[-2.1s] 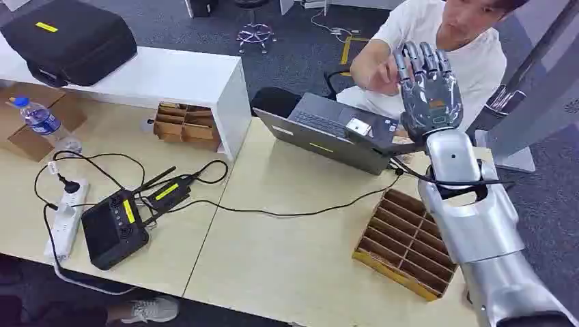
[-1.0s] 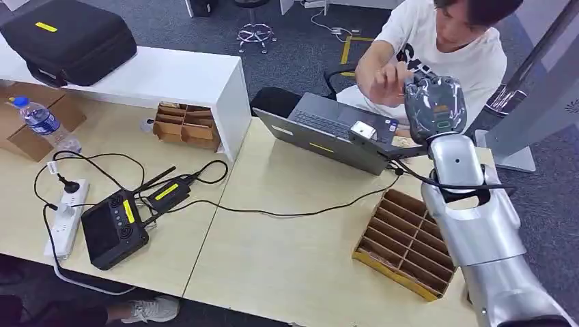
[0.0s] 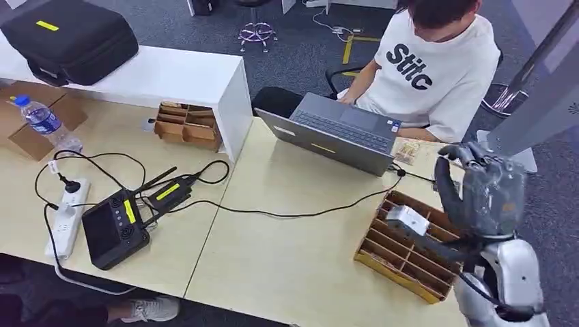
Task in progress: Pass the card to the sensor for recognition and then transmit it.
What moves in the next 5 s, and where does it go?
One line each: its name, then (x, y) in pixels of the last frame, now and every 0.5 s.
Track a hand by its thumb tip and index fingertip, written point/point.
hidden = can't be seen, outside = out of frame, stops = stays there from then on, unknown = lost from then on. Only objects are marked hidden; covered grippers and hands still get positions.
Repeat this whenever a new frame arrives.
yellow picture card: (469, 170) (509, 240) (493, 274) (477, 285) (480, 284) (486, 281) (492, 277) (503, 260) (499, 260) (499, 260) (515, 231)
right robot hand: (442, 160)/(444, 150) (497, 237)/(498, 227) (484, 275)/(487, 265) (472, 287)/(476, 276) (475, 286)/(479, 275) (480, 283)/(484, 272) (486, 280)/(488, 269) (498, 262)/(500, 251) (494, 263)/(498, 252) (494, 262)/(498, 252) (509, 232)/(515, 223)

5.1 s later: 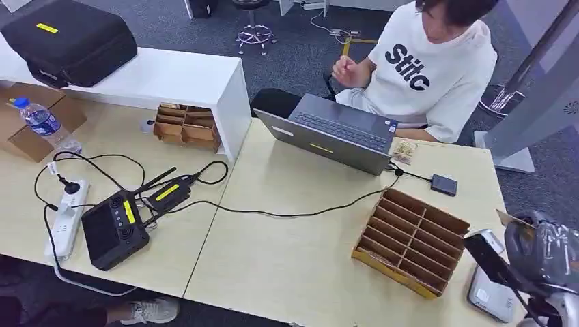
yellow picture card: (518, 225) (522, 205) (493, 163) (463, 121) (425, 124) (405, 144) stops
right robot hand: (512, 226)/(518, 217) (517, 207)/(528, 200) (500, 167)/(505, 151) (484, 128)/(482, 103) (478, 124)/(483, 72) (472, 154)/(504, 85) (465, 199)/(517, 136) (456, 234)/(508, 175) (444, 257)/(489, 199) (433, 281)/(469, 223) (428, 291)/(458, 234)
human hand on the left: (348, 64)/(343, 59) (461, 142)/(453, 165) (455, 121)/(447, 138) (448, 101)/(440, 110) (428, 110)/(421, 118) (412, 130)/(406, 141) (414, 144)/(404, 154) (420, 144)/(408, 152) (424, 135)/(415, 142) (429, 126)/(422, 131) (431, 122)/(424, 127)

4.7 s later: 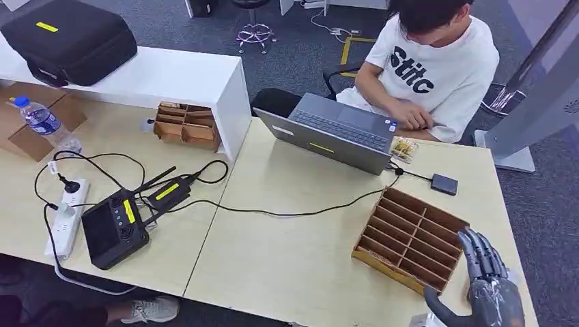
cardboard box with dividers: (412, 244) (412, 244) (412, 244) (412, 244) (412, 244) (414, 251) (419, 262) (423, 273) stops
right robot hand: (428, 290)/(461, 233) (428, 292)/(455, 235) (426, 299)/(446, 240) (424, 301)/(441, 243) (421, 301)/(437, 243) (422, 298)/(434, 250) (423, 292)/(429, 262) (424, 287)/(425, 274) (429, 269)/(429, 257) (447, 213)/(441, 205) (436, 116)/(430, 110)
human hand on the left: (431, 122)/(424, 126) (431, 122)/(424, 127) (430, 123)/(422, 129) (429, 123)/(422, 129) (426, 131)/(419, 139) (423, 137)/(416, 146) (422, 139)/(415, 148) (422, 140)/(414, 149) (427, 129)/(421, 139) (450, 138)/(437, 155) (450, 149)/(445, 172)

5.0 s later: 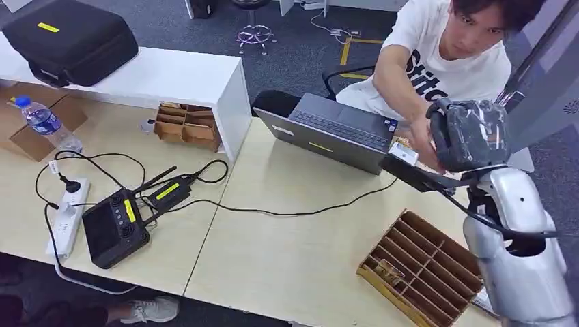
yellow picture card: (404, 148) (404, 148) (404, 148) (404, 148) (404, 148) (404, 148) hidden hidden hidden (425, 151) hidden
cardboard box with dividers: (423, 273) (423, 273) (423, 273) (423, 273) (423, 273) (425, 266) (430, 231) (432, 224) stops
picture card: hidden hidden hidden (408, 153) (406, 152) (404, 152) hidden hidden hidden (427, 143) (459, 234)
picture card: (389, 274) (389, 274) (389, 274) (389, 274) (389, 274) (389, 274) hidden hidden hidden (400, 244) (400, 244)
right robot hand: (436, 116)/(430, 110) (452, 122)/(452, 106) (468, 129)/(475, 101) (480, 134)/(493, 98) outside outside outside outside outside outside outside
human hand on the left: (450, 149)/(445, 172) (439, 151)/(431, 166) (428, 152)/(417, 159) (421, 160)/(410, 162) (426, 190)/(427, 198) (425, 216)/(435, 229) (403, 227)/(409, 239) (408, 204)/(411, 215) (421, 171)/(421, 183) (434, 139)/(431, 150) (464, 230)/(465, 240)

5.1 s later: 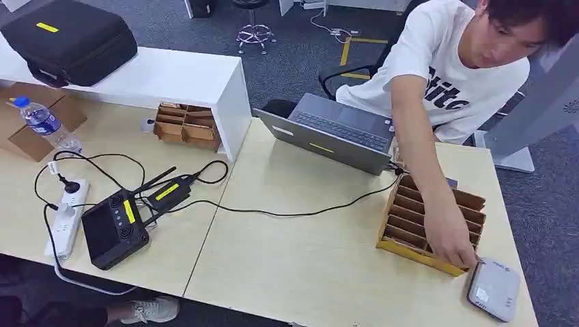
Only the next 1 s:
human hand on the left: (471, 254)/(473, 265) (465, 262)/(458, 273) (484, 200)/(473, 210)

